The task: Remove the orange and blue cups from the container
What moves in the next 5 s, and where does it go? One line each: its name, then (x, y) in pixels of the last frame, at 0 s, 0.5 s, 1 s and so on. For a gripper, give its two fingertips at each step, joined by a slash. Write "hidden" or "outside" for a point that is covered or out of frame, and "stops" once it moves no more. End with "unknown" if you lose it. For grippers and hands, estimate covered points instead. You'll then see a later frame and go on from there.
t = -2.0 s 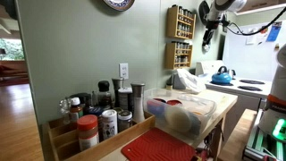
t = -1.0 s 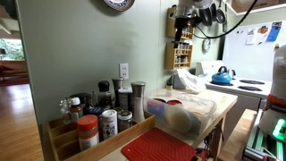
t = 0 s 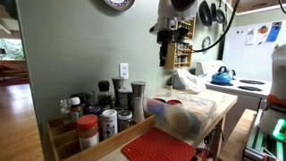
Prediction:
orange cup: (158, 105) (158, 105) (158, 105) (158, 105) (158, 105) (158, 105) (157, 105) (157, 106) (155, 106) (155, 103) (161, 88)
gripper: (162, 66)/(163, 65) (158, 74)/(157, 73) (155, 83)/(153, 84) (159, 94)/(155, 96) (160, 99)/(156, 101) (159, 99)/(154, 101) (161, 100)/(155, 101) (163, 100)/(155, 101) (160, 102)/(158, 102) (159, 100)/(158, 100) (168, 82)/(168, 82)

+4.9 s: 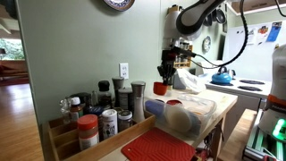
orange cup: (160, 89) (170, 82) (180, 85) (188, 90) (184, 100) stops
gripper: (165, 85)/(165, 85) (176, 78)/(175, 78) (188, 77)/(187, 77) (193, 87)/(192, 87) (189, 97)/(188, 97) (182, 78)/(176, 78) (169, 73)/(160, 72) (166, 90)/(158, 91) (163, 97)/(155, 99) (160, 100)/(155, 101) (160, 101)/(156, 103)

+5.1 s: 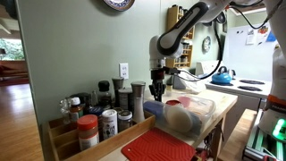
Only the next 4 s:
blue cup: (153, 108) (153, 104) (160, 98) (167, 91) (174, 85) (171, 92) (170, 98) stops
gripper: (160, 102)/(157, 103) (158, 99)/(158, 99) (162, 78)/(162, 78) (178, 75)/(178, 74) (182, 83)/(182, 83) (180, 89)/(179, 89) (179, 94)/(177, 93) (185, 84)/(176, 83) (190, 69)/(179, 69)

